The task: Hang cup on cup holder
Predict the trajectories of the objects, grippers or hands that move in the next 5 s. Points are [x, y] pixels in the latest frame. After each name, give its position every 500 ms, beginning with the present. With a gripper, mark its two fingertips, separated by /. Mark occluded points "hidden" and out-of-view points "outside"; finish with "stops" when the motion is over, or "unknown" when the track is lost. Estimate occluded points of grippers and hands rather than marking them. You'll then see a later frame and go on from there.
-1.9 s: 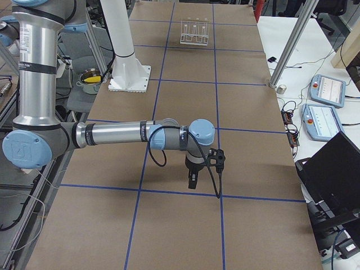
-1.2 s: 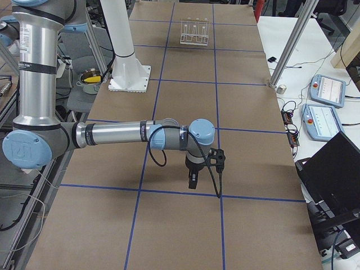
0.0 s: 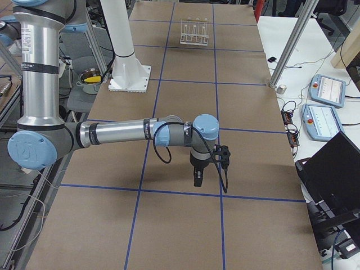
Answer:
light blue cup: hidden hidden [199, 145] [199, 145] [199, 145] [199, 145] [199, 145] [199, 145] [199, 144] [199, 144] [201, 132]
robot's right gripper: [197, 165]/[196, 184] [204, 158]/[205, 176] [208, 150]/[210, 168] [204, 138]/[208, 155] [200, 135]/[205, 151] [202, 135]/[207, 150] [202, 136]/[207, 151] [199, 138]/[203, 153] [198, 141]/[202, 155] [200, 145]/[201, 149] [206, 135]/[206, 136]

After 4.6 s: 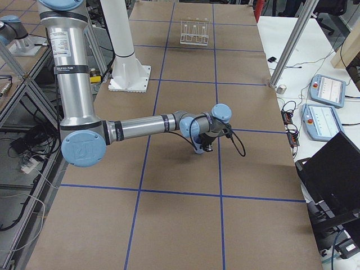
light blue cup: [199, 144] [202, 129] hidden hidden [201, 65] [195, 56] [189, 46] [185, 39] [183, 33] [181, 26] [180, 24]
robot's left gripper: outside outside outside outside [214, 4]/[212, 3] [204, 25]/[202, 21] [192, 35]/[192, 27] [187, 34]/[189, 22] [185, 31]/[188, 18] [182, 29]/[186, 15] [181, 29]/[185, 15]
robot's right gripper: [201, 145]/[202, 147] [206, 131]/[207, 132] [209, 107]/[209, 108] [208, 88]/[208, 89] [203, 75]/[203, 76] [197, 65]/[197, 66] [189, 54]/[189, 55] [186, 47]/[186, 48] [184, 38]/[184, 38] [183, 36]/[183, 37] [181, 33]/[181, 33]

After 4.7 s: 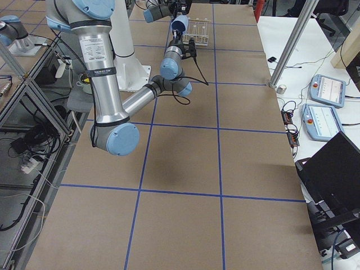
light blue cup: [180, 24] [179, 24] [179, 24] [178, 23] [178, 23] [182, 23] [194, 24] [205, 24] [207, 20] [207, 15] [207, 15]
robot's left gripper: [181, 29]/[185, 14] [180, 29]/[185, 14] [179, 29]/[183, 14] [179, 29]/[183, 17] [178, 26]/[182, 15] [180, 26]/[183, 14] [189, 25]/[192, 15] [206, 22]/[208, 15] [212, 14]/[213, 12] [211, 7]/[211, 9] [207, 7]/[206, 10]
robot's right gripper: [181, 34]/[182, 35] [180, 33]/[181, 33] [180, 33]/[180, 34] [180, 33]/[180, 34] [179, 29]/[182, 43] [179, 33]/[182, 49] [191, 44]/[194, 61] [219, 73]/[223, 91] [238, 108]/[242, 125] [225, 145]/[231, 162] [206, 161]/[212, 179]

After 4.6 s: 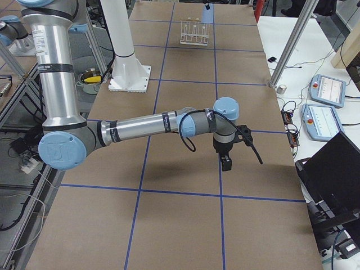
light blue cup: [208, 14] [207, 15] [206, 16] [206, 17] [206, 19] [205, 20] [205, 23] [204, 28] [203, 33] stops
robot's left gripper: [210, 7]/[210, 9] [206, 6]/[205, 11] [208, 8]/[207, 13] [210, 11]/[210, 16] [212, 13]/[211, 19] [210, 13]/[209, 19] [209, 15]/[208, 20] [209, 18]/[209, 23] [209, 20]/[208, 26] [208, 16]/[206, 23] [211, 2]/[209, 8]
robot's right gripper: [221, 150]/[227, 167] [204, 163]/[209, 181] [199, 167]/[204, 185] [199, 168]/[203, 186] [199, 167]/[204, 186] [201, 166]/[205, 185] [201, 166]/[206, 185] [201, 166]/[206, 184] [201, 166]/[206, 184] [202, 164]/[207, 182] [202, 160]/[208, 179]

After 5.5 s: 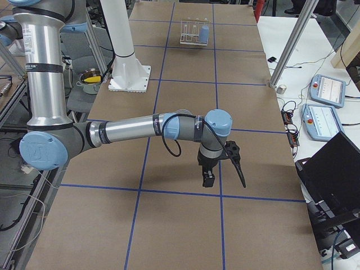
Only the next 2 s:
robot's right gripper: [202, 165]/[206, 184] [198, 171]/[201, 191] [197, 175]/[198, 194] [198, 175]/[200, 194] [201, 174]/[203, 194]

